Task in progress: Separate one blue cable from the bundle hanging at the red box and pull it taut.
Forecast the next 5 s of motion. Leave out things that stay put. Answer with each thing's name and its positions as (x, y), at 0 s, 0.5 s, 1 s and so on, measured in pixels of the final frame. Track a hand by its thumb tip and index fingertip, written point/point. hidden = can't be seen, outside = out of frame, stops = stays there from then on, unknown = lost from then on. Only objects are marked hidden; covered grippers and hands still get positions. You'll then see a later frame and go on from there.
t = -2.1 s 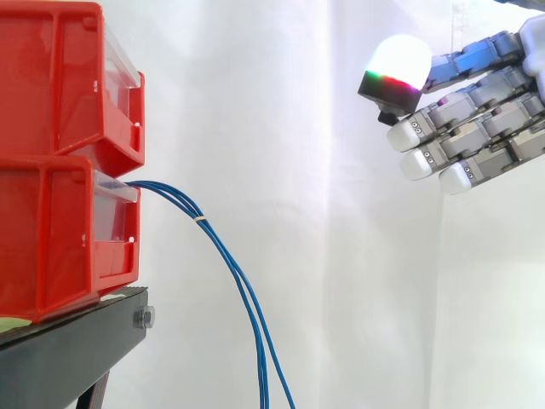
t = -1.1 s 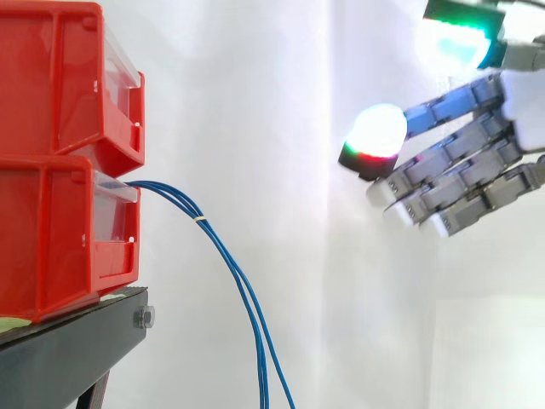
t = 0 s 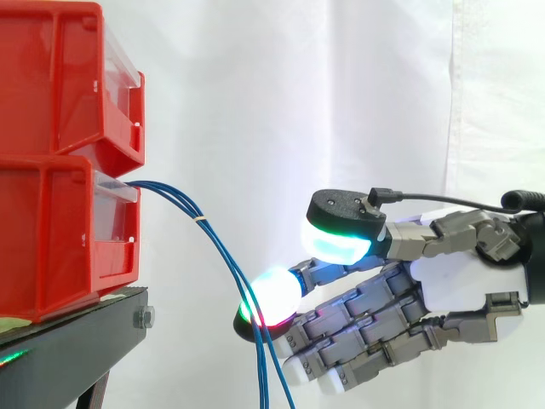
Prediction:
blue cable with tape mark: (238, 269) (236, 268) (235, 266) (233, 265) (235, 264) (236, 263) (239, 262) (255, 258) (278, 234) (312, 202) (357, 163)
blue cable: (231, 266) (229, 265) (228, 264) (227, 262) (229, 262) (231, 262) (236, 262) (252, 258) (276, 234) (309, 203) (350, 167)
blue cable: (232, 269) (229, 269) (227, 269) (224, 269) (227, 269) (231, 269) (235, 268) (249, 263) (275, 236) (304, 197) (343, 164)
five-fingered robot hand: (309, 242)/(247, 297) (288, 211)/(219, 285) (268, 180)/(191, 274) (247, 149)/(163, 263) (236, 155)/(160, 265) (224, 161)/(157, 266) (218, 174)/(161, 274) (229, 201)/(185, 288) (235, 162)/(195, 225) (249, 143)/(218, 186) (271, 105)/(253, 149)

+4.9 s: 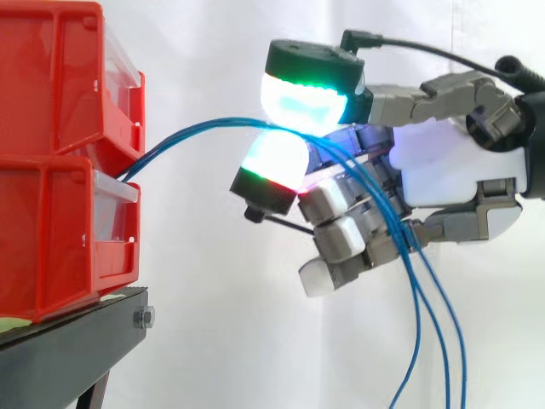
blue cable with tape mark: (356, 165) (361, 153) (356, 147) (357, 147) (357, 147) (357, 148) (356, 149) (353, 152) (345, 168) (340, 173) (337, 173)
blue cable: (349, 169) (352, 158) (347, 155) (347, 155) (346, 155) (344, 155) (342, 154) (340, 156) (337, 171) (334, 177) (330, 176)
blue cable: (341, 163) (348, 167) (169, 273) (173, 274) (177, 275) (180, 275) stops
five-fingered robot hand: (267, 105)/(252, 152) (284, 104)/(258, 139) (276, 66)/(260, 137) (273, 78)/(262, 136) (270, 90)/(263, 135) (269, 96)/(264, 135) (269, 98)/(263, 136) (271, 99)/(264, 141) (279, 98)/(270, 161) (279, 124)/(274, 172) (276, 140)/(274, 173)

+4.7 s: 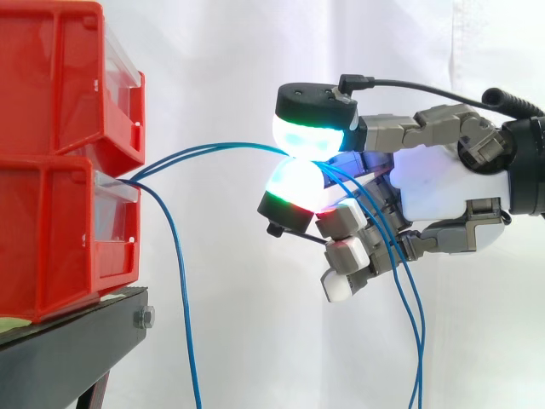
blue cable: (333, 176) (328, 175) (322, 174) (323, 174) (332, 175) (332, 175) (326, 171) (327, 169) (326, 169) (333, 176) (298, 195)
five-fingered robot hand: (278, 141)/(275, 174) (276, 139)/(273, 173) (274, 138)/(270, 171) (274, 136)/(268, 169) (278, 133)/(267, 166) (287, 129)/(264, 164) (288, 125)/(264, 163) (276, 126)/(268, 162) (279, 115)/(269, 163) (278, 130)/(270, 168) (280, 132)/(271, 166)

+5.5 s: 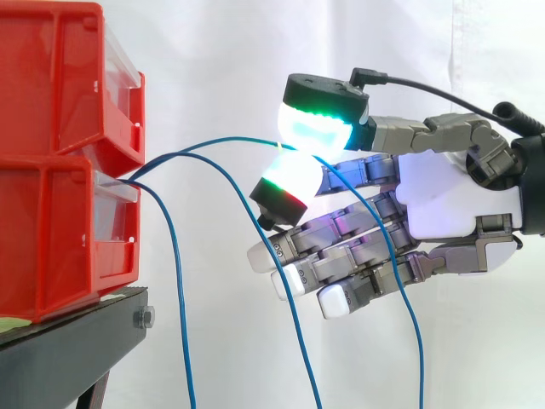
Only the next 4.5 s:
blue cable with tape mark: (341, 178) (336, 191) (336, 191) (335, 191) (335, 191) (337, 193) (338, 194) stops
five-fingered robot hand: (283, 130)/(272, 163) (291, 156)/(281, 188) (292, 157)/(281, 188) stops

